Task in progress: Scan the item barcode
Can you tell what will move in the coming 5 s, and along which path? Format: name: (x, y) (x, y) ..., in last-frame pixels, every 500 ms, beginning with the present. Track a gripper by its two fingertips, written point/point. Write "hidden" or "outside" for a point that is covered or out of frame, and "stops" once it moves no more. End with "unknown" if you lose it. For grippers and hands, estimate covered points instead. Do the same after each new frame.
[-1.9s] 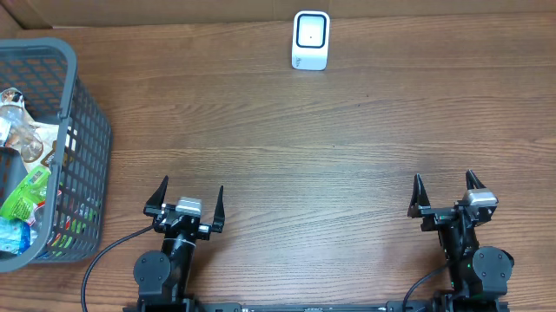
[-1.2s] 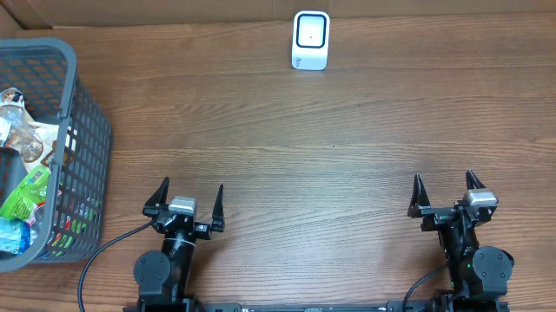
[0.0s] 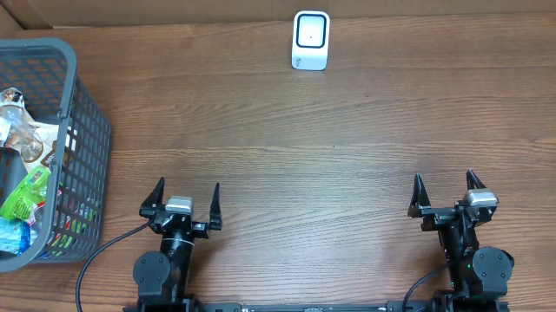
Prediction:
robot's left gripper: (167, 180)/(214, 184) (143, 175)/(195, 174) (135, 137)/(191, 138) (143, 82)/(197, 84) (107, 61)/(157, 50) outside outside outside/(25, 103) (21, 144)/(51, 117) (35, 146)/(59, 123) (54, 140)/(55, 139)
robot's right gripper: (418, 175)/(466, 172) (431, 168)/(485, 163) (438, 137)/(496, 129) (426, 96)/(477, 93) (397, 100)/(435, 102) (395, 103)/(433, 105) (394, 106)/(433, 107) (393, 111)/(432, 112) (393, 117)/(432, 119) (393, 122)/(431, 125) (393, 122)/(431, 125)

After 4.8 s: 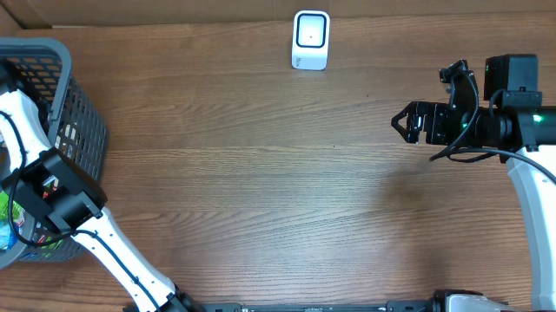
beige and brown snack bag: hidden hidden (62, 113) (153, 114) (228, 147) (253, 180) stops
robot's left gripper: (49, 146)/(60, 134) (57, 135)/(58, 134) outside (157, 57)/(159, 56) (242, 147)/(245, 146) (224, 133)/(264, 125) (97, 88)/(140, 62) outside/(9, 144) outside/(24, 171) (27, 232)/(50, 192) (58, 210)/(64, 202)

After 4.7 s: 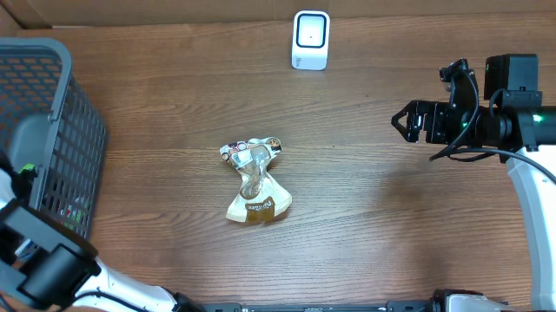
green candy bag: (20, 196) (19, 187) (35, 177) (115, 161) (186, 159) (202, 184) stops
robot's left gripper: (38, 228)/(62, 191) (61, 206)/(61, 206) outside (100, 108)/(100, 108) (189, 169)/(192, 168) (171, 128)/(205, 113) outside/(24, 90) outside outside/(24, 179) outside/(26, 189) (43, 216)/(43, 215)

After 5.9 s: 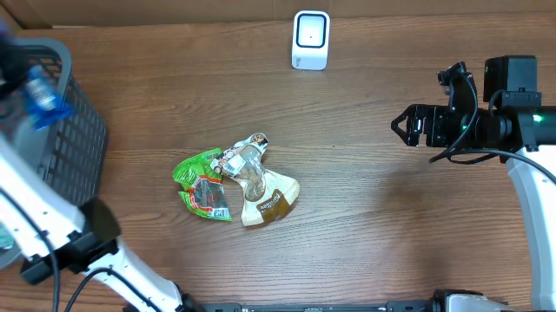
blue Oreo pack: (42, 97) (108, 119) (175, 140) (228, 157) stops
robot's left gripper: (30, 62)/(30, 62) (209, 87)/(209, 87) (246, 147)/(251, 146) (226, 132)/(241, 130) (54, 92)/(92, 71) outside/(24, 140) outside/(4, 190) outside/(10, 195) outside/(8, 205) outside/(6, 204) outside/(9, 215)
robot's right gripper: (392, 126)/(431, 128) (392, 127)/(431, 128) (392, 128)/(431, 130) (392, 128)/(431, 130) (392, 128)/(431, 130) (392, 128)/(431, 130) (392, 129)/(431, 131) (388, 133)/(426, 137) (388, 134)/(425, 139) (387, 139)/(424, 144) (387, 142)/(424, 148)

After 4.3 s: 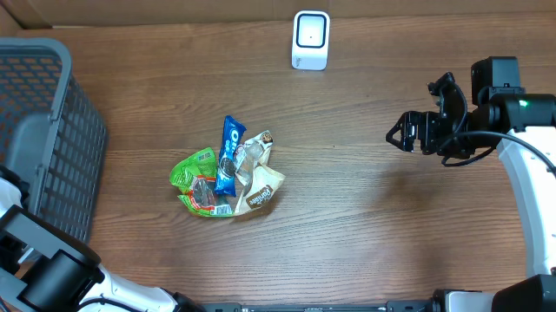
light teal packet: hidden hidden hidden hidden (42, 69) (165, 78) (285, 124) (323, 164) stops
robot's left gripper: outside/(5, 202) outside (1, 232)/(3, 228) (7, 181)/(8, 180) outside (192, 91)/(193, 90) (302, 140)/(303, 141) (307, 156)/(324, 161) (265, 138)/(284, 136) (260, 132)/(280, 130) (256, 131)/(277, 129)
robot's right gripper: (387, 139)/(424, 144) (387, 140)/(424, 145) (387, 142)/(424, 148) (387, 140)/(424, 145) (387, 134)/(424, 139) (387, 122)/(421, 124) (424, 100)/(456, 112) (425, 100)/(457, 112) (391, 105)/(415, 119) (316, 148)/(337, 159) (310, 164)/(326, 173)

